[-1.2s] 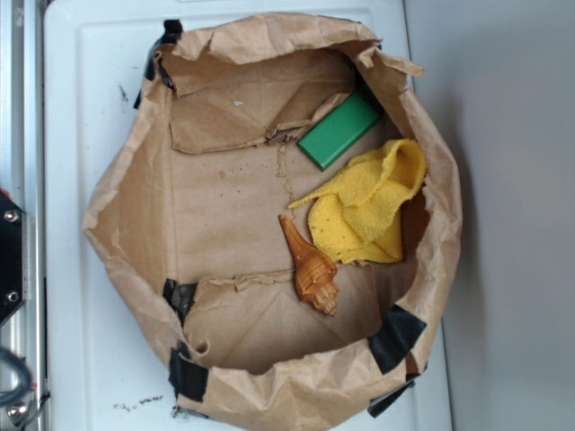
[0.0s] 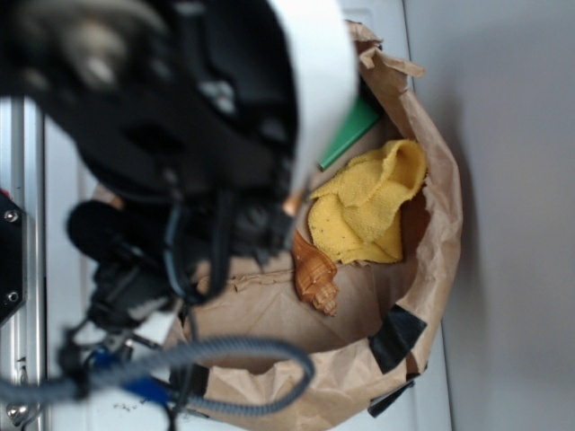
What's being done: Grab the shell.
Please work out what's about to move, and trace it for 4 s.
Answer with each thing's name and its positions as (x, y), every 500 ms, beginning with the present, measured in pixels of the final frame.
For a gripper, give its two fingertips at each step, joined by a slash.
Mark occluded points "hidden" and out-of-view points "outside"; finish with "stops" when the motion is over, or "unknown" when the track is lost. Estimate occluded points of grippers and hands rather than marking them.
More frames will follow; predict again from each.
brown spiral seashell: (312, 269) (312, 269) (312, 269) (312, 269) (312, 269) (312, 269) hidden hidden (296, 213)
black robot gripper: (184, 211)/(265, 157) (236, 251)/(321, 202) (258, 267)/(341, 218) (278, 282)/(354, 236) (285, 285)/(355, 242) (281, 284)/(345, 245) (287, 281)/(338, 252) (292, 273)/(330, 251) (280, 224)/(317, 198)

